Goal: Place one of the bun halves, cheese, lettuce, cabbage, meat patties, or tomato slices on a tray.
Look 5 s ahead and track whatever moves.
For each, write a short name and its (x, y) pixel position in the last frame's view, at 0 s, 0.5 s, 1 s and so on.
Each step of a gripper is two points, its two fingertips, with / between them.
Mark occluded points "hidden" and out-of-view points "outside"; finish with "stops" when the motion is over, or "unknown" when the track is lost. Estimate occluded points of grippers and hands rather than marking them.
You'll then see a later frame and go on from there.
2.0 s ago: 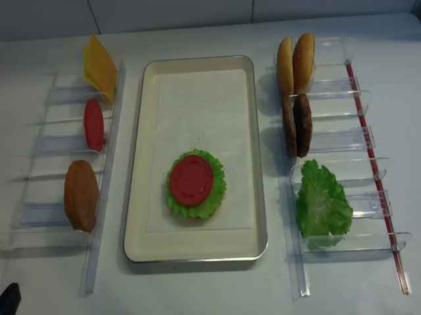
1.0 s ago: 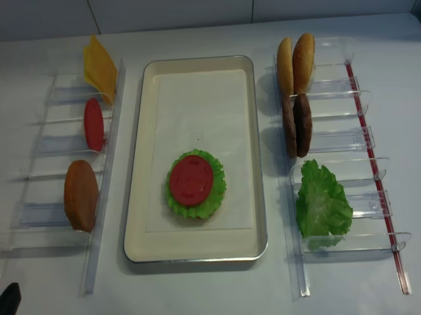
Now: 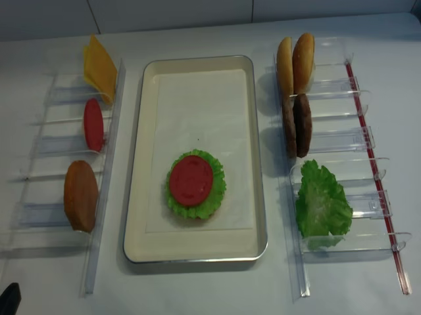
brown meat patty: (289, 127) (289, 127) (289, 127) (289, 127) (289, 127) (289, 127) (289, 127) (289, 127) (290, 127) (292, 124) (290, 111)
right gripper: outside (408, 144)/(408, 161) (354, 66)/(355, 85) (289, 98)/(308, 104) (276, 117)/(299, 110) (278, 118)/(298, 113) (279, 119)/(298, 115) (280, 120)/(297, 118) (284, 119)/(295, 118) (287, 114)/(296, 113) (287, 97)/(296, 97)

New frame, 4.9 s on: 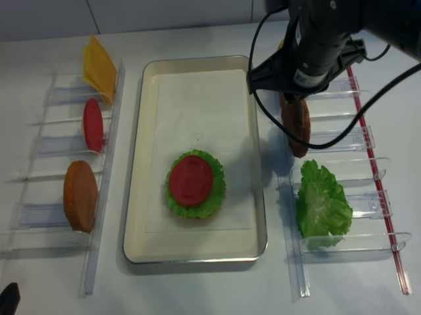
brown meat patty: (291, 114) (277, 114) (255, 126) (233, 138) (210, 147) (195, 157) (193, 167) (192, 177) (190, 175) (192, 173) (196, 176)
right gripper: (288, 100)/(297, 100) (276, 99)/(284, 101) (257, 110)/(264, 113) (238, 120)/(244, 126) (219, 125)/(224, 133) (205, 132)/(211, 141) (202, 143)/(208, 151) (199, 153)/(205, 161) (198, 152)/(204, 160) (197, 149)/(207, 160) (192, 146)/(213, 163)

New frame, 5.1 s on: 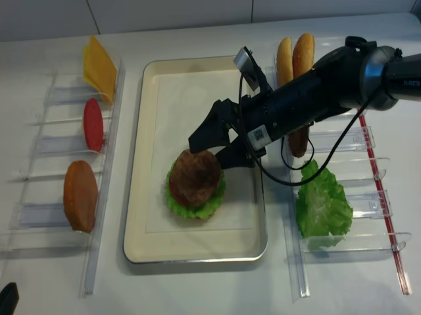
right gripper: (190, 146)/(214, 164) (201, 135)/(230, 141) (242, 126)/(274, 126) (309, 119)/(338, 118) (364, 113)/(392, 110) outside outside outside outside outside outside

